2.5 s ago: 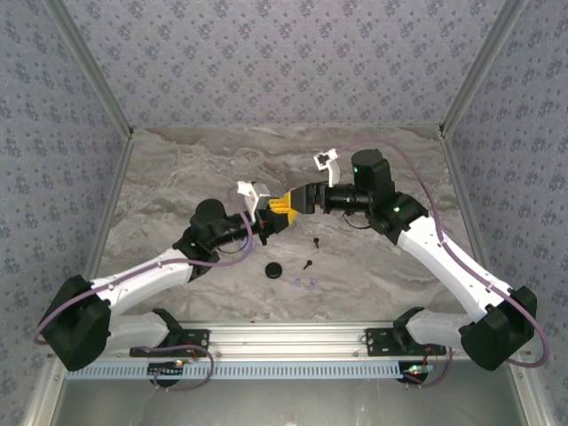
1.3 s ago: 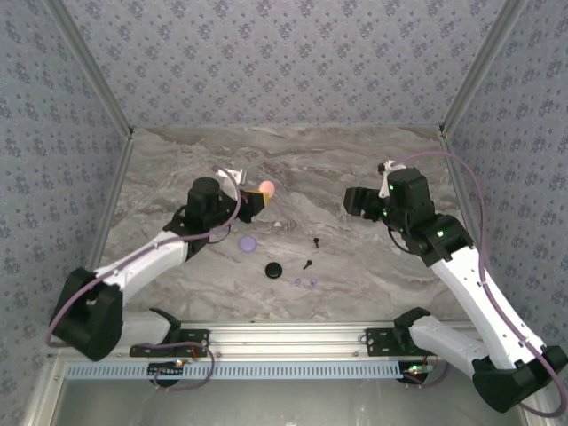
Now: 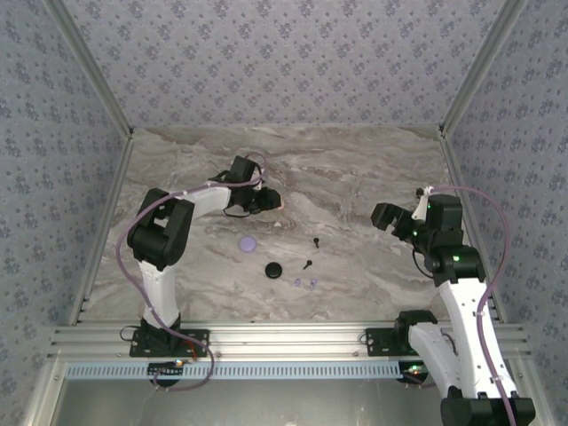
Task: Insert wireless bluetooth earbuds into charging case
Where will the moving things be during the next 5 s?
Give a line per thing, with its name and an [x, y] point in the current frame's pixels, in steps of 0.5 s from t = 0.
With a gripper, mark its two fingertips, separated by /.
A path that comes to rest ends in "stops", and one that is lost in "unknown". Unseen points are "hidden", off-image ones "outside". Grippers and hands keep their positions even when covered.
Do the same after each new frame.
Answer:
robot's left gripper: [273, 206]/[282, 204] [267, 200]/[280, 197] [226, 185]/[242, 182] [186, 211]/[208, 204] [174, 225]/[197, 214] [172, 227]/[196, 215] [172, 227]/[196, 215] [196, 216]/[213, 209] [253, 206]/[262, 208] [274, 204]/[282, 205] [281, 205]/[287, 206]
robot's right gripper: [378, 211]/[406, 222] [368, 216]/[398, 222] [318, 238]/[346, 221] [293, 274]/[287, 240] [282, 283]/[269, 254] [282, 281]/[273, 262] [281, 279]/[274, 266] [281, 246]/[278, 231] [292, 213]/[295, 195] stops

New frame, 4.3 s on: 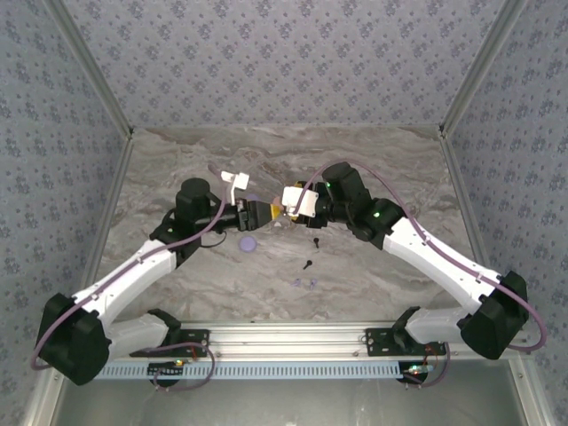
robot's left gripper: [271, 207]/[279, 209] [278, 204]/[285, 205] [283, 205]/[288, 206] stops

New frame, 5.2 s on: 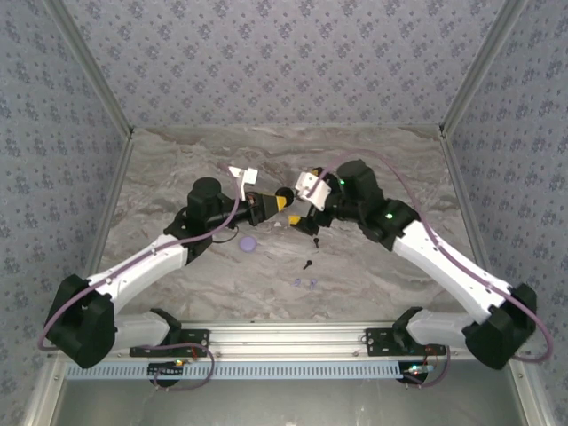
black round charging case: [284, 197] [280, 190] [281, 192] [281, 196] [282, 199] [282, 197] [281, 196] [280, 197] [278, 200] [276, 203] [269, 206]
robot's left gripper: [283, 198]/[285, 199] [277, 191]/[279, 195] [278, 193]/[280, 197] [281, 199]/[283, 203] [280, 200]/[283, 203] [279, 199]/[281, 203] [278, 198]/[280, 202] [279, 200]/[282, 204] [280, 202]/[282, 205] [274, 207]/[276, 211] [266, 209]/[269, 214]
robot's right gripper: [291, 216]/[305, 183] [297, 201]/[314, 171] [287, 197]/[304, 167] [290, 185]/[307, 155] [288, 197]/[303, 164] [286, 200]/[299, 169] [286, 197]/[299, 167] [287, 192]/[302, 162] [292, 188]/[308, 159] [322, 181]/[351, 170] [312, 239]/[330, 238]

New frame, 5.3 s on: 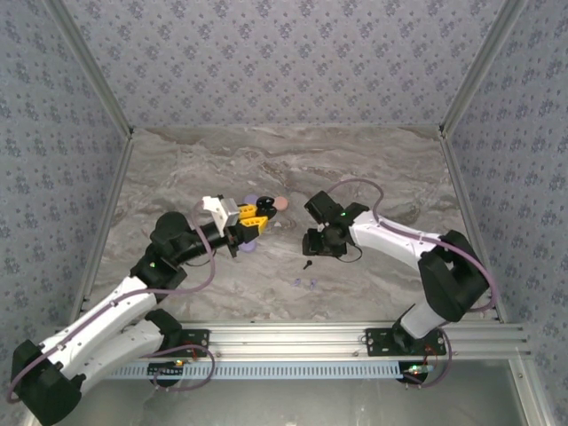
black round charging case: [265, 208] [264, 210] [264, 211] [264, 211] [269, 212] [275, 212] [280, 212] [285, 211] [288, 211] [288, 211] [284, 206]
robot's left gripper: [263, 212]/[265, 216] [261, 215]/[264, 220] [261, 215]/[264, 220] [261, 215]/[263, 219] [265, 216]/[268, 220] [279, 217]/[281, 221] [288, 215]/[290, 219] [287, 215]/[290, 219] [287, 215]/[290, 219] [288, 215]/[290, 218] [285, 211]/[287, 215]
robot's right gripper: [309, 253]/[324, 254] [305, 260]/[317, 261] [305, 263]/[314, 264] [308, 263]/[313, 263] [311, 230]/[317, 229] [303, 189]/[309, 186] [294, 199]/[299, 195] [290, 205]/[295, 201] [288, 208]/[293, 204] [283, 209]/[293, 201] [310, 190]/[324, 185]

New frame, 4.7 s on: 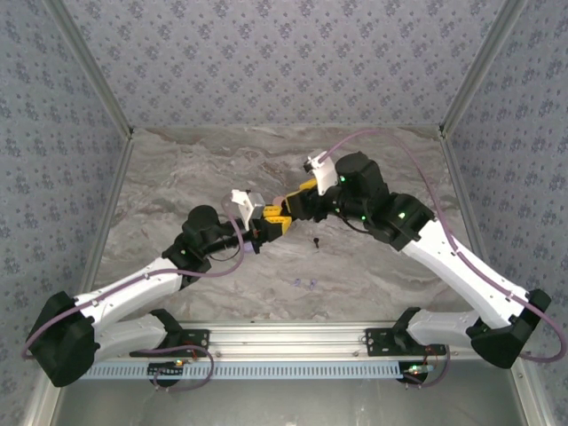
black round charging case: [288, 210] [282, 203] [279, 195] [278, 197] [278, 197] [278, 197] [281, 198] [288, 199] stops
robot's left gripper: [288, 213]/[290, 217] [280, 207]/[283, 211] [276, 198]/[279, 203] [275, 200]/[278, 205] [276, 202]/[278, 206] [276, 201]/[278, 206] [277, 202]/[279, 206] [288, 204]/[290, 208] stops
robot's right gripper: [288, 198]/[301, 189] [316, 193]/[330, 190] [318, 210]/[332, 209] [313, 235]/[324, 234] [311, 241]/[321, 238] [313, 242]/[320, 240] [316, 221]/[322, 220] [323, 181]/[328, 181] [296, 187]/[301, 186] stops

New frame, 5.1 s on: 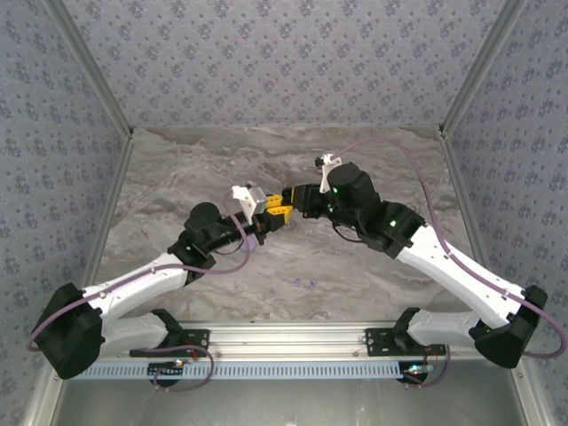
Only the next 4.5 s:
black round charging case: [289, 198] [289, 198] [288, 197] [288, 197] [288, 199] [289, 201] [282, 194] [279, 209] [282, 226] [280, 231]
robot's left gripper: [289, 201]/[291, 205] [288, 201]/[291, 205] [288, 199]/[290, 203] [288, 200]/[291, 204] [291, 199]/[293, 203] [291, 200]/[293, 204] [283, 197]/[286, 201] [277, 210]/[281, 210] [284, 229]/[287, 228] [272, 229]/[284, 227]
robot's right gripper: [294, 192]/[300, 191] [290, 192]/[307, 190] [290, 194]/[311, 191] [278, 197]/[290, 191] [284, 197]/[293, 190] [288, 200]/[298, 191] [313, 185]/[337, 184] [342, 194]/[369, 203] [346, 198]/[374, 208] [345, 200]/[373, 209]

